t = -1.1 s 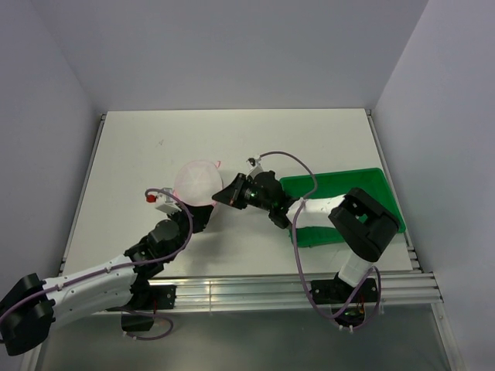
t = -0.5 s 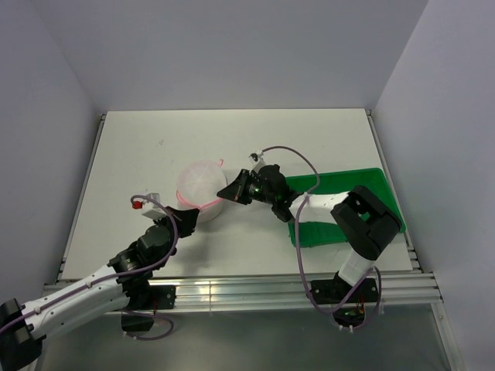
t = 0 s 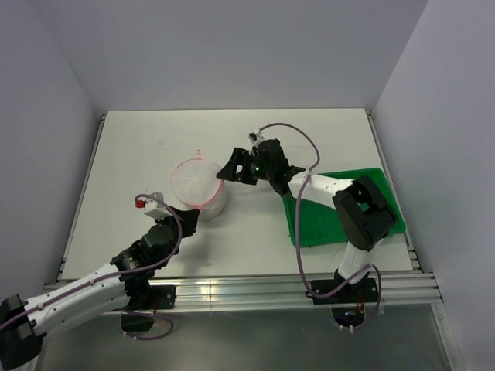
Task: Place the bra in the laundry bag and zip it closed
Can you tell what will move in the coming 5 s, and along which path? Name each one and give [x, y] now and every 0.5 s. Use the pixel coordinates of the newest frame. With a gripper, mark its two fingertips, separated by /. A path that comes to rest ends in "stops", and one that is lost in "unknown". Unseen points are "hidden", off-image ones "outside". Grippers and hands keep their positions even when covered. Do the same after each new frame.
white mesh laundry bag with pink zipper: [200, 189] [213, 187] [210, 189] [205, 191] [202, 191] [201, 191] stops
robot's left gripper: [197, 209]/[197, 209] [209, 206]/[209, 206] [213, 205]/[213, 205] [202, 207]/[202, 207] [198, 209]/[198, 209] [213, 207]/[213, 207] [211, 207]/[211, 207] [191, 209]/[191, 209] [205, 209]/[205, 209] [207, 208]/[207, 208] [197, 211]/[197, 211]
robot's right gripper: [217, 176]/[232, 179] [220, 203]/[232, 205] [221, 200]/[228, 202] [227, 190]/[227, 190] [221, 175]/[231, 177] [217, 197]/[226, 199] [215, 196]/[215, 196] [218, 177]/[218, 177] [215, 201]/[226, 203] [211, 198]/[214, 198] [213, 190]/[213, 190]

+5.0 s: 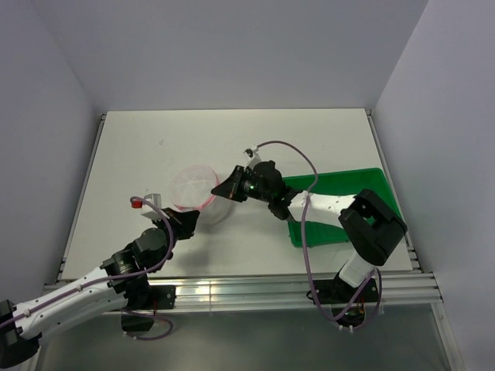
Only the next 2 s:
white mesh laundry bag with pink zipper: [200, 195] [196, 195] [192, 188] stops
robot's left gripper: [197, 211]/[197, 211] [183, 211]/[183, 211] [165, 206]/[186, 199] [144, 193]/[166, 187] [131, 199]/[151, 196]
robot's right gripper: [213, 190]/[213, 190] [210, 189]/[210, 189] [205, 187]/[212, 188] [221, 169]/[239, 168] [282, 167]/[301, 165]

